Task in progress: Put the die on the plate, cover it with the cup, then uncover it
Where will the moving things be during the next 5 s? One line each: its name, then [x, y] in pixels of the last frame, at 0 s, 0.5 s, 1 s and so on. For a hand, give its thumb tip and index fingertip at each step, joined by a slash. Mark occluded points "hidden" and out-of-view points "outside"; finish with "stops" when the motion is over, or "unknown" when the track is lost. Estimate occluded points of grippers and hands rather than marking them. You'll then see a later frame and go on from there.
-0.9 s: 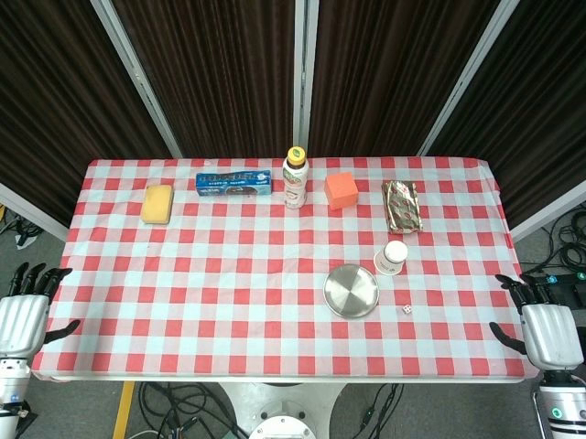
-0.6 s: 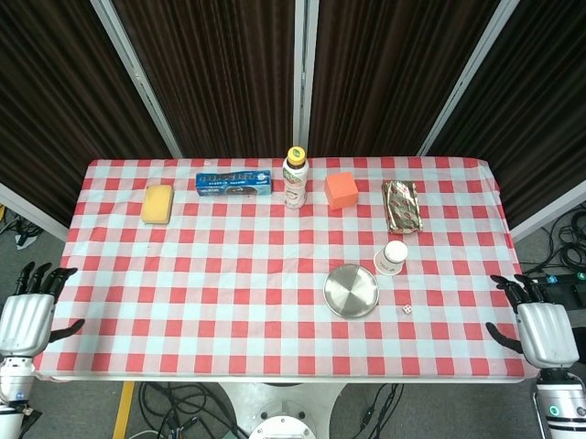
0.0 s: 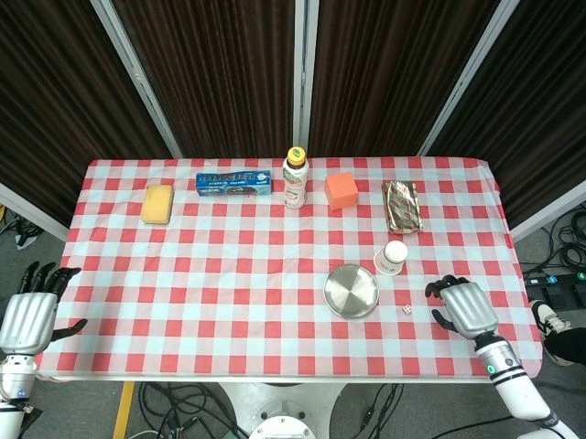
small white die: [407, 309] [407, 309] [401, 306] [351, 294] [353, 300] [352, 298] [352, 298] [352, 298] hidden hidden hidden
white paper cup: [390, 258] [390, 258] [390, 258] [390, 258] [390, 258] [390, 258] [390, 258] [363, 263] [351, 292] [350, 288] [348, 283]
right robot hand: [433, 311]/[427, 294] [408, 314]/[401, 300] [402, 311]/[397, 302] [353, 298]/[346, 288] [361, 284]/[339, 243] [404, 276]/[401, 225] [393, 267]/[390, 241] [371, 274]/[363, 247] [357, 303]/[346, 277] [357, 298]/[346, 273] [355, 292]/[344, 268]

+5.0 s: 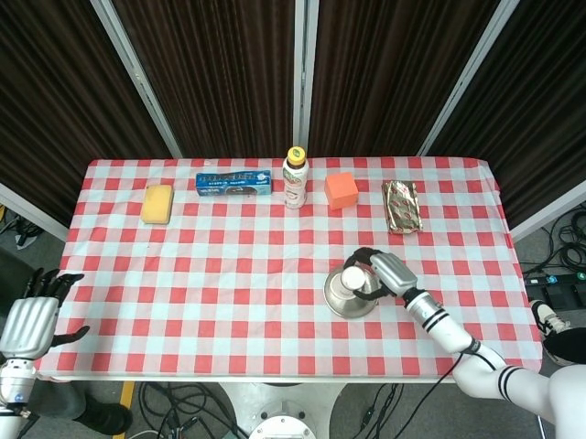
white paper cup: [348, 283] [349, 287] [350, 288] [349, 287] [348, 284] [347, 279] [347, 284] [346, 286] [347, 283] [387, 255] [396, 255]
right robot hand: [354, 292]/[344, 267] [354, 298]/[344, 273] [354, 299]/[343, 275] [354, 298]/[342, 273] [354, 293]/[342, 268] [353, 289]/[341, 265] [352, 294]/[341, 270] [352, 297]/[339, 273] [354, 293]/[342, 269] [393, 265]/[388, 233] [405, 268]/[404, 216]

